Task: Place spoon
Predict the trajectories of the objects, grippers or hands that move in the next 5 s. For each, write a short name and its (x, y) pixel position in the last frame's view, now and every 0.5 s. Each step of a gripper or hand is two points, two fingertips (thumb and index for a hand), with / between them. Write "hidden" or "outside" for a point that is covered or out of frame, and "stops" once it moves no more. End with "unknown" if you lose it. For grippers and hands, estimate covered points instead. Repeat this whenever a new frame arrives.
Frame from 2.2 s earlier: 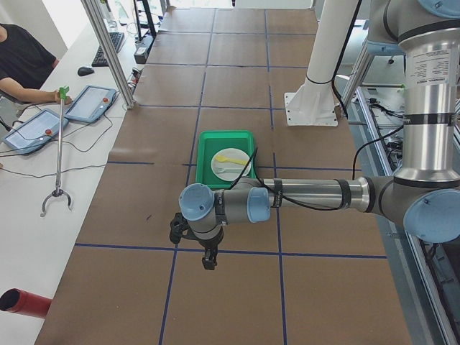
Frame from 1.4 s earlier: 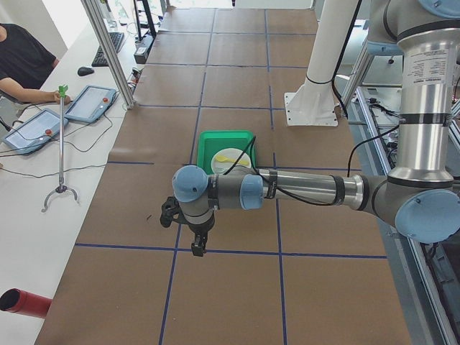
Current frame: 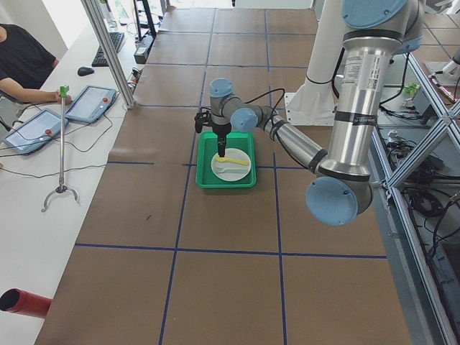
yellow plastic spoon: (232, 160) (232, 160) (232, 160) (232, 160) (232, 160) (232, 160) (232, 160) (229, 154) (226, 146) (226, 141) (226, 135)
human hand: (63, 93)/(71, 99) (63, 94)/(71, 99) (64, 94)/(72, 99) (64, 94)/(72, 99) (73, 81)/(79, 80) (81, 71)/(85, 65) (87, 73)/(91, 67) stops
robot's left gripper: (224, 158)/(225, 143) (227, 164)/(228, 151) (228, 166)/(229, 154) (230, 166)/(230, 156) (230, 165)/(231, 156) (230, 165)/(231, 158) (231, 162)/(231, 160) (230, 157)/(230, 154) (225, 149)/(225, 146) (222, 143)/(222, 140) (226, 138)/(226, 135)

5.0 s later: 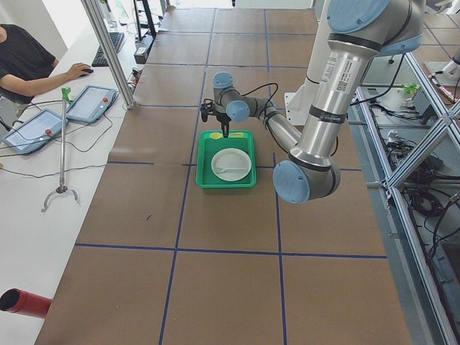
human hand: (88, 74)/(93, 68) (88, 64)/(93, 59) (92, 54)/(97, 50) (99, 44)/(105, 40) (94, 57)/(100, 53) (89, 72)/(93, 67) (89, 73)/(94, 68) (87, 74)/(92, 69) (81, 72)/(85, 68) (74, 71)/(78, 68) (68, 76)/(71, 76)
robot's left gripper: (226, 138)/(226, 136) (230, 142)/(230, 140) (232, 143)/(232, 141) (232, 144)/(232, 139) (231, 145)/(231, 132) (221, 130)/(221, 115) (214, 127)/(218, 113) (197, 162)/(207, 147) (196, 234)/(205, 211) (207, 254)/(213, 228) (208, 266)/(213, 239)

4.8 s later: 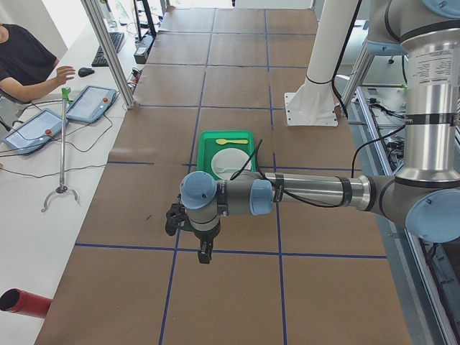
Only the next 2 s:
human hand: (71, 70)/(74, 68) (65, 83)/(68, 86) (61, 91)/(65, 98) stops

